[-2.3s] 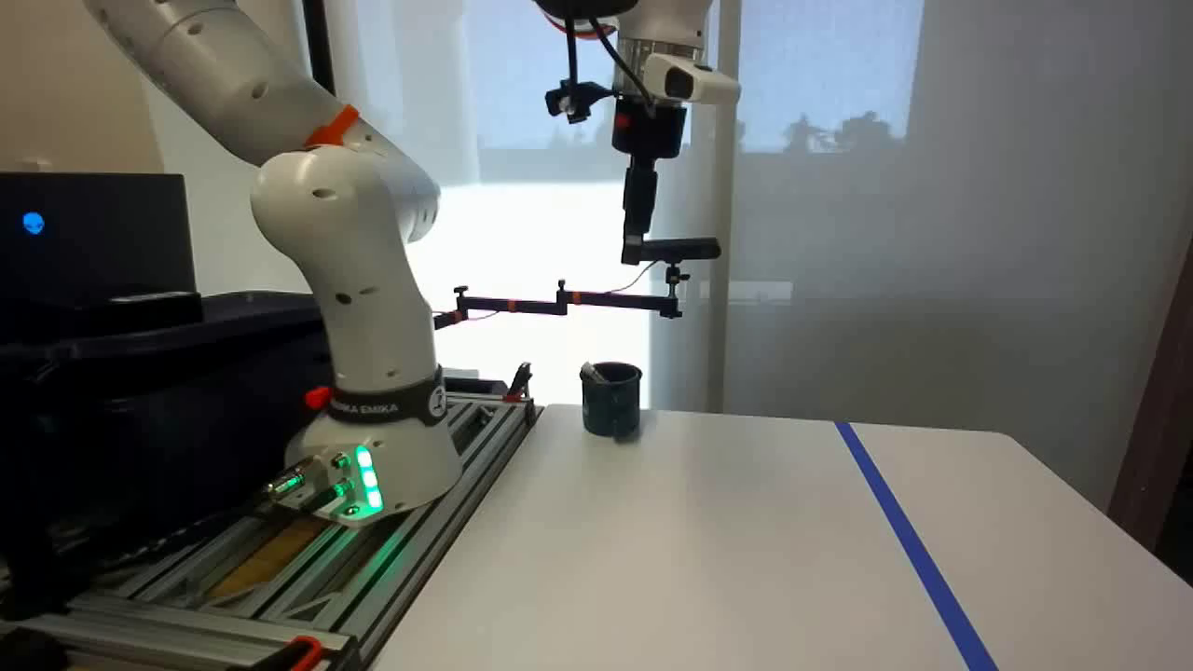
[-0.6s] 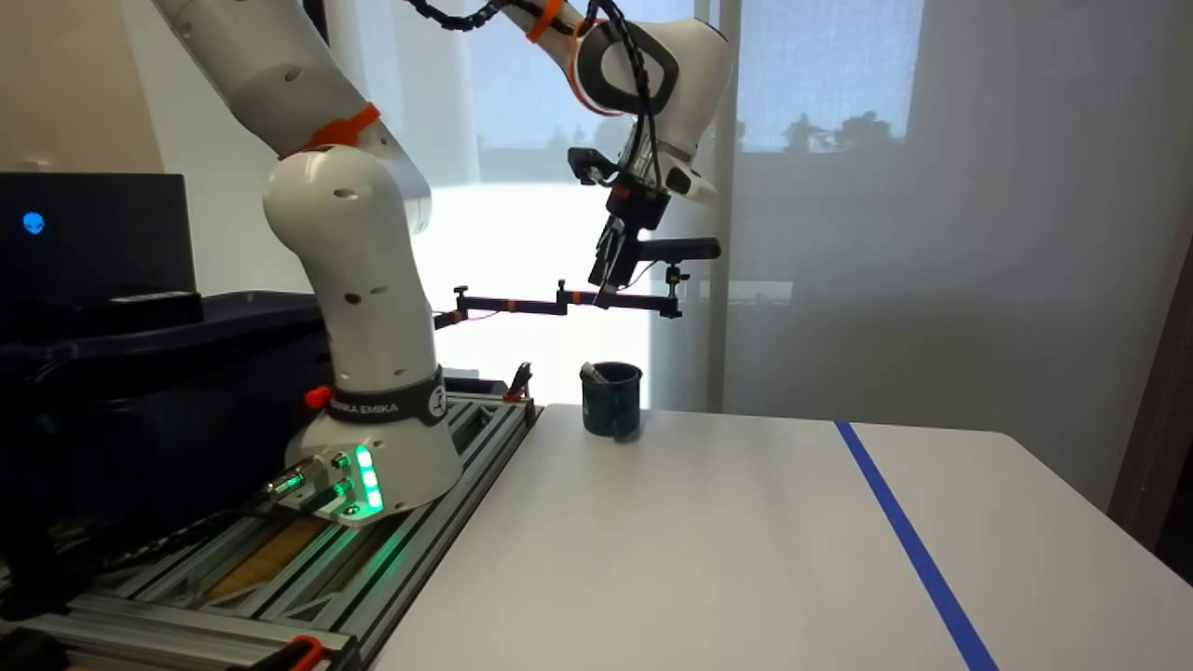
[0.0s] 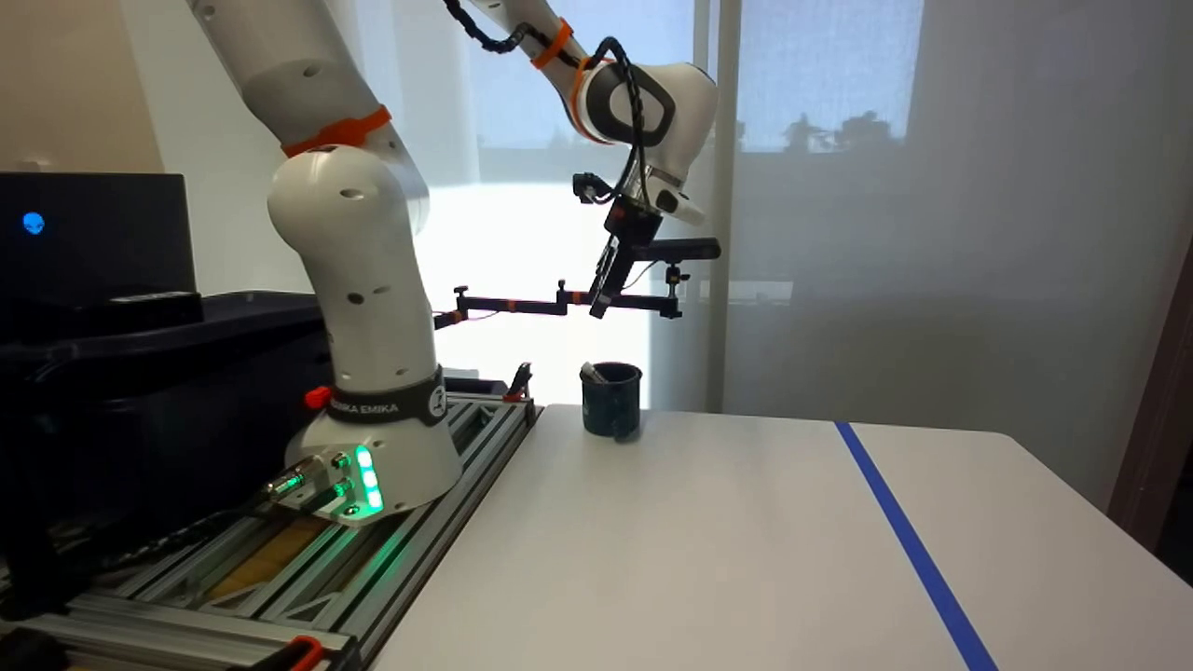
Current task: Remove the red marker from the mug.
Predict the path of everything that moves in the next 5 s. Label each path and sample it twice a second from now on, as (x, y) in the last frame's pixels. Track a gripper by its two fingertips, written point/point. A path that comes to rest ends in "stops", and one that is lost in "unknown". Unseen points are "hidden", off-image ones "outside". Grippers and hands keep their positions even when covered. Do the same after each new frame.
red marker: (608, 391) (608, 391) (608, 391) (608, 391) (608, 391) (608, 391) (608, 391) (608, 391) (610, 390) (613, 384) (609, 364)
gripper: (596, 316)/(592, 300) (601, 332)/(599, 316) (599, 350)/(597, 333) (601, 363)/(600, 344) (604, 370)/(602, 358) (605, 373)/(604, 365) (603, 378)/(602, 371) (600, 383)/(600, 376) (599, 386)/(599, 381) (603, 380)/(603, 375) (599, 361)/(598, 357)

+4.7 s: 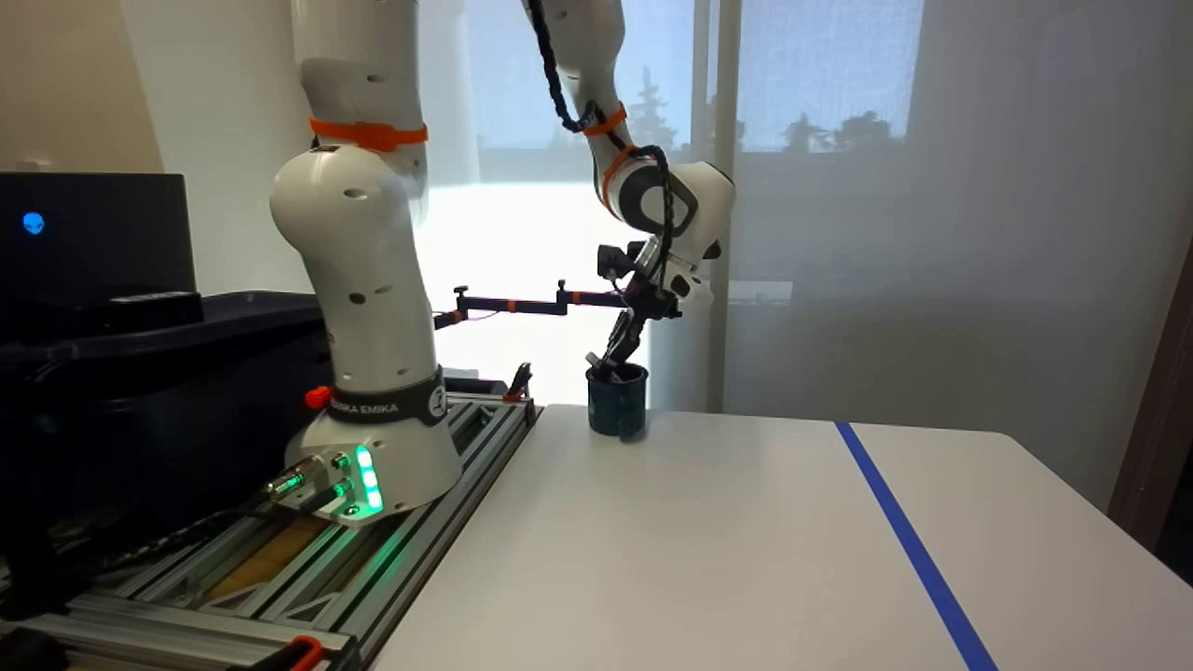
red marker: (613, 380) (606, 356) (610, 322) (630, 334) (656, 365) (657, 395) (658, 424) (657, 446) (655, 453) (652, 460) (651, 464)
gripper: (603, 375)/(603, 370) (596, 351)/(595, 347) (599, 314)/(599, 311) (616, 333)/(615, 330) (650, 364)/(647, 359) (664, 397)/(659, 391) (659, 434)/(654, 427) (648, 451)/(643, 443) (640, 462)/(633, 453) (658, 459)/(634, 433) (675, 434)/(645, 406)

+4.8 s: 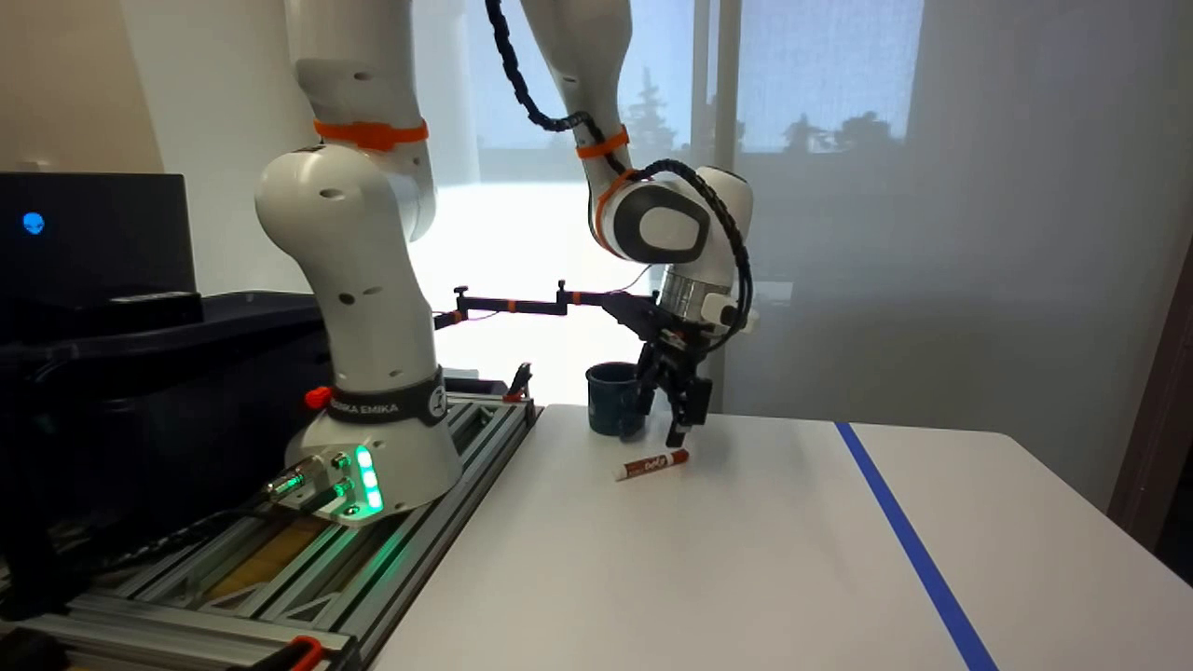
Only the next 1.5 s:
gripper: (673, 445)/(643, 415) (668, 412)/(645, 387) (659, 372)/(654, 352) (659, 369)/(657, 349)

